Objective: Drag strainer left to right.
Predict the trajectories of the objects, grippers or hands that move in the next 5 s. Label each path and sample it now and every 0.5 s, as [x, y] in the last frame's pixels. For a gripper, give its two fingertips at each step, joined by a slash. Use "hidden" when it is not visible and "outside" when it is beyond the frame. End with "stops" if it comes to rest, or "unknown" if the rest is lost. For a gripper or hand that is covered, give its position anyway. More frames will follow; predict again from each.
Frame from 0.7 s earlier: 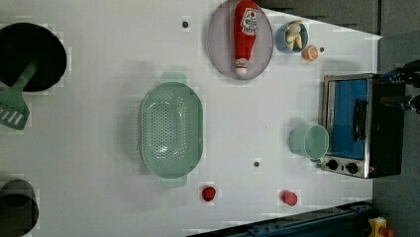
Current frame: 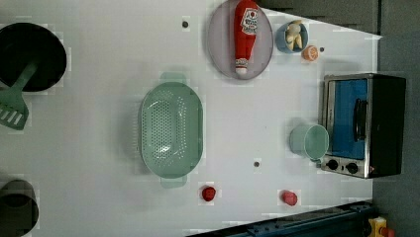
green oval strainer: [171, 130] [171, 130] [171, 130] [171, 130] [171, 131] [175, 133] [183, 131] [208, 132] [237, 125] [258, 122] [273, 123]
black two-finger gripper: outside [252, 136]/[278, 164] [207, 135]/[224, 167] [169, 134]/[179, 168] [171, 132]/[176, 163] [181, 125]/[184, 156] [191, 119]/[194, 149] [212, 120]/[214, 149] [240, 114]/[241, 141] [259, 111]/[260, 138] [273, 112]/[274, 138]

